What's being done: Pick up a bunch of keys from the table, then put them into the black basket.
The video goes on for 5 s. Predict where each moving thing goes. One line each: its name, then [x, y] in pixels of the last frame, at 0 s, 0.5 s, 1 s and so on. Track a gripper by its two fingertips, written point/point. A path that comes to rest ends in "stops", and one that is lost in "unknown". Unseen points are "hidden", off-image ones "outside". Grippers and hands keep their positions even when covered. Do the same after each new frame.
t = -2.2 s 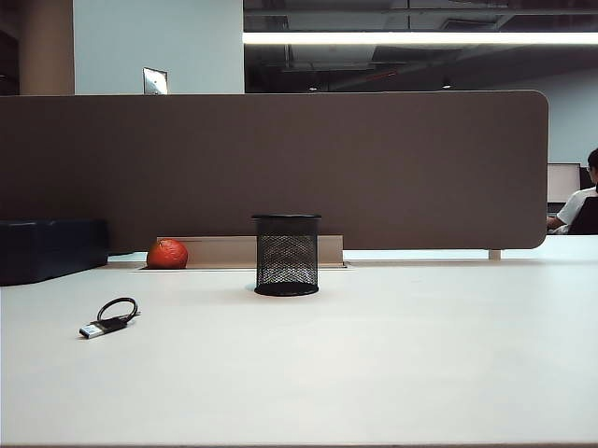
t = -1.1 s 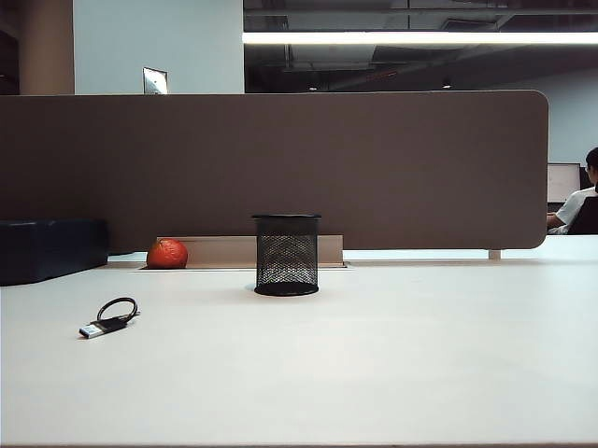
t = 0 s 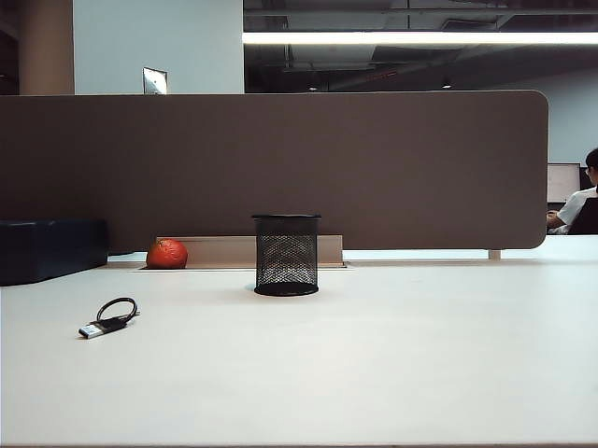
bunch of keys with black loop: [111, 320] [111, 320] [111, 320] [111, 320] [111, 320] [111, 320] [107, 319] [103, 319] [104, 320] [102, 318] [102, 309]
robot's left gripper: outside outside [42, 133]/[71, 121] [76, 202]/[96, 218] [90, 227]/[101, 258] [115, 264]/[120, 301] [117, 260]/[125, 300] [115, 270]/[124, 312] [112, 262]/[122, 303] [106, 290]/[111, 313] [108, 301]/[108, 304]

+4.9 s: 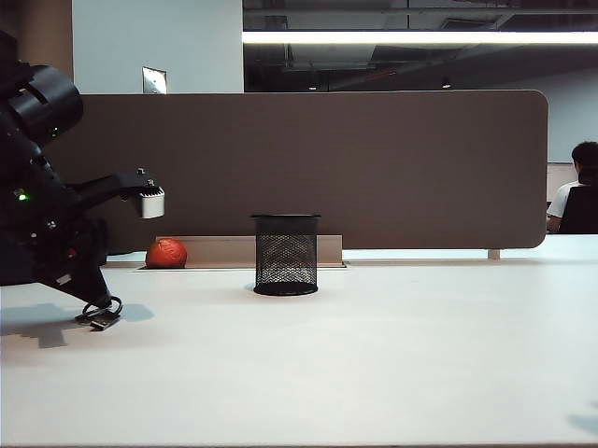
bunch of keys with black loop: [100, 315] [122, 271] [173, 179] [206, 106] [236, 131] [270, 157] [277, 186] [277, 203] [285, 283] stops
robot's left gripper: [107, 300]/[108, 304] [124, 239]/[125, 241] [169, 150]/[171, 150] [197, 80]/[199, 79] [220, 115]/[222, 114] [265, 141]/[268, 139] [270, 180]/[273, 179] [268, 184]/[271, 184] [264, 186]/[276, 182] [264, 154]/[265, 154] [201, 89]/[203, 90]

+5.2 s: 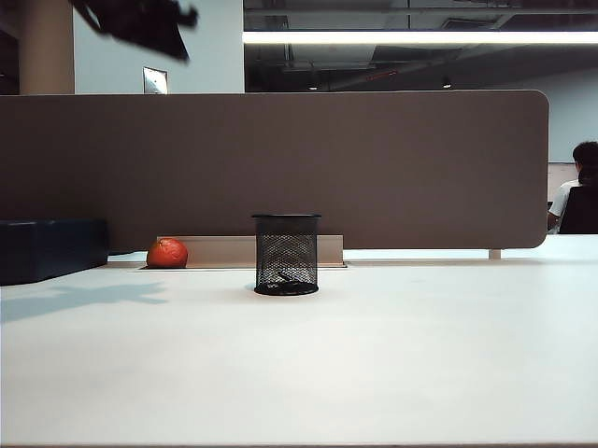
robot's left gripper: [179, 39]/[182, 40] outside outside outside outside outside outside outside outside outside outside

